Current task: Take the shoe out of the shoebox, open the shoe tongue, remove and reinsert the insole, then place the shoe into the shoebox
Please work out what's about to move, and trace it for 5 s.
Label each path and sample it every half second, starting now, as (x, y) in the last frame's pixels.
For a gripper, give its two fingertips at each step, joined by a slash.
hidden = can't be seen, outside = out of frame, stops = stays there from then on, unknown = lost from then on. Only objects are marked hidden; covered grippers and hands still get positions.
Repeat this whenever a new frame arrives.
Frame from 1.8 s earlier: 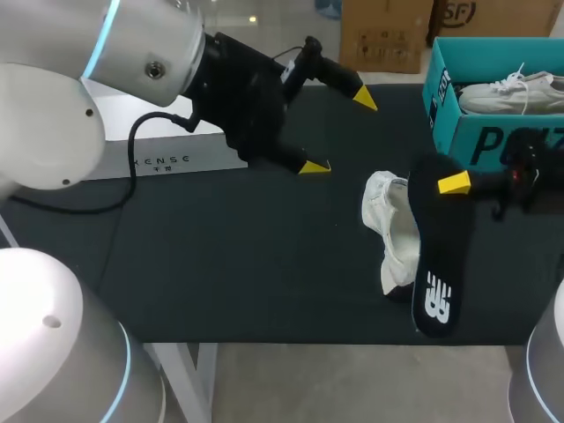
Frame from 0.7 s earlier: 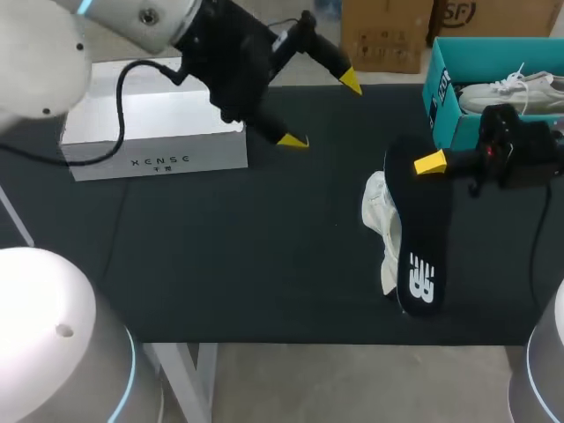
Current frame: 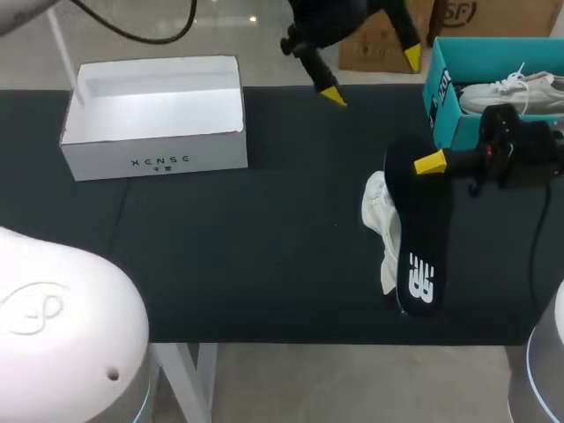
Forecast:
black insole with white logo: (420, 222) (420, 222) (420, 222) (420, 222) (421, 222) (444, 213) (474, 194) (464, 182) (459, 179) stops
robot's left gripper: (408, 70)/(346, 99) (399, 86)/(332, 101) (396, 109)/(331, 124) (390, 112)/(327, 132) (389, 112)/(326, 133) (389, 112)/(326, 133) (389, 112)/(326, 133) (389, 112)/(326, 133) (401, 108)/(338, 132) (400, 124)/(342, 155) (387, 138)/(342, 174)
robot's right gripper: (416, 170)/(415, 172) (415, 170)/(415, 172) (415, 170)/(415, 172) (415, 170)/(415, 172) (415, 170)/(415, 172) (443, 158)/(443, 160) (462, 146)/(462, 148) (453, 133)/(453, 135) (450, 131)/(449, 133) stops

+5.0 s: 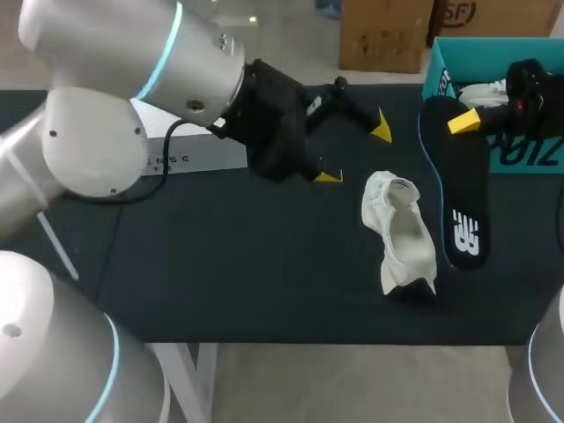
black insole with white logo: (459, 179) (459, 179) (459, 179) (459, 179) (459, 179) (459, 179) (459, 179) (459, 179) (458, 179) (455, 179) (445, 181)
robot's left gripper: (387, 138)/(342, 174) (375, 138)/(345, 178) (389, 154)/(367, 185) (403, 142)/(388, 169) (446, 139)/(427, 164) (478, 152)/(457, 176) (464, 149)/(442, 173) (459, 150)/(439, 170) (454, 157)/(447, 164) (449, 162)/(447, 163) (436, 164)/(435, 165)
robot's right gripper: (450, 130)/(449, 132) (450, 130)/(449, 132) (450, 130)/(449, 132) (450, 130)/(449, 132) (450, 130)/(449, 132) (450, 130)/(449, 132) (450, 130)/(449, 132) (450, 130)/(449, 132) (450, 130)/(449, 132) (450, 131)/(449, 133) (480, 125)/(477, 146)

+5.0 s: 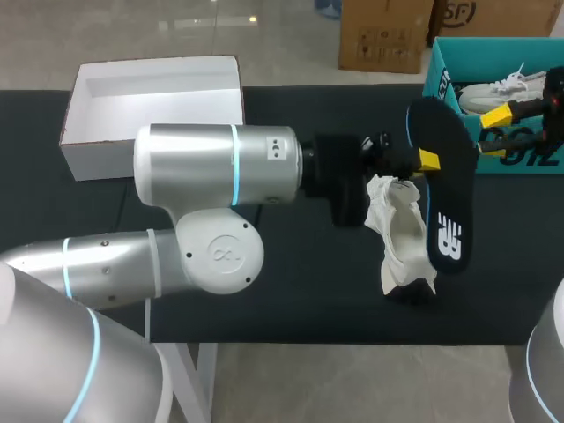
black insole with white logo: (445, 181) (427, 187) (419, 191) (413, 195) (412, 197) (412, 197) (411, 200) (411, 201) (411, 201) (411, 243) (420, 257)
robot's left gripper: (436, 164)/(435, 165) (418, 168)/(417, 170) (409, 169)/(408, 171) (405, 171)/(404, 173) (405, 174)/(404, 176) (404, 174)/(403, 176) (403, 177)/(402, 179) (402, 177)/(401, 179) (402, 177)/(401, 179) (402, 225)/(402, 227) (414, 240)/(413, 242)
robot's right gripper: (480, 125)/(477, 146) (519, 159)/(524, 179) (519, 162)/(526, 175) (541, 185)/(545, 172) (540, 193)/(548, 178) (560, 196)/outside outside stops

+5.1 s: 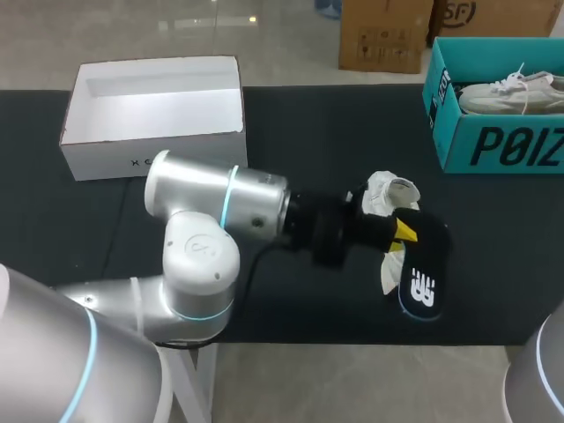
black insole with white logo: (422, 258) (419, 258) (417, 259) (414, 259) (415, 255) (414, 247) (412, 235) (411, 228) (412, 231) (408, 236) (405, 233)
robot's left gripper: (415, 241)/(414, 243) (412, 261)/(412, 263) (397, 256)/(396, 258) (408, 251)/(408, 253) (414, 246)/(414, 248) (401, 243)/(400, 245) (403, 230)/(402, 232) (414, 222)/(413, 224) (417, 229)/(416, 231) (412, 238)/(411, 240) (403, 227)/(402, 229)

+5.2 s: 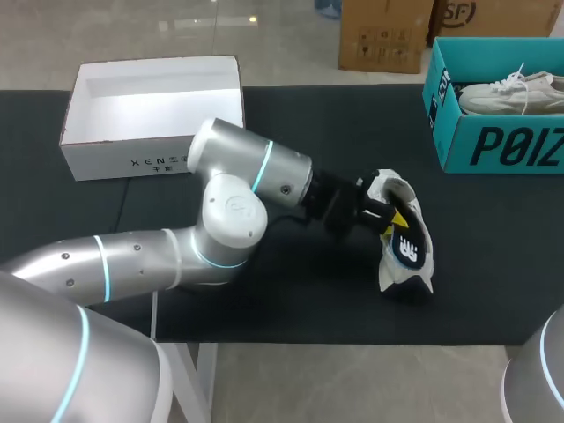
black insole with white logo: (405, 231) (414, 234) (423, 241) (432, 248) (426, 253) (417, 257) (408, 259) (414, 254) (411, 249) (408, 262) (408, 262)
robot's left gripper: (407, 228)/(405, 230) (420, 228)/(419, 230) (431, 234)/(430, 236) (446, 238)/(445, 240) (433, 249)/(433, 251) (418, 257)/(417, 259) (409, 254)/(408, 256) (416, 250)/(415, 252) (413, 248)/(412, 250) (410, 241)/(403, 260) (402, 244)/(395, 258)

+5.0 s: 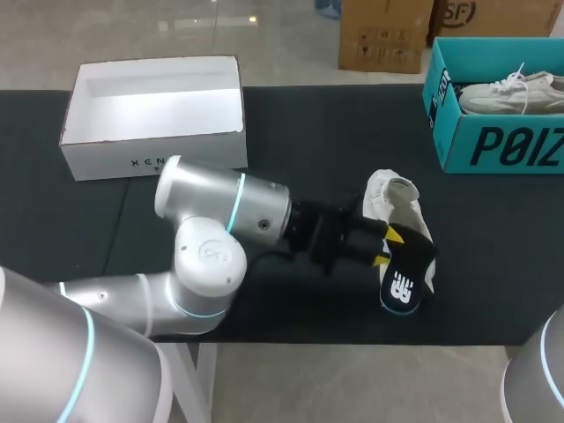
black insole with white logo: (408, 262) (408, 262) (411, 261) (412, 259) (405, 249) (404, 248) (404, 247) (402, 244) (403, 238) stops
robot's left gripper: (402, 244)/(395, 258) (397, 243)/(389, 258) (401, 250)/(400, 252) (405, 248)/(403, 250) (395, 243)/(394, 244) (400, 237)/(399, 238) (405, 238)/(404, 240) (391, 235)/(390, 236) (403, 225)/(402, 227) (419, 226)/(405, 248) (405, 230)/(393, 248)

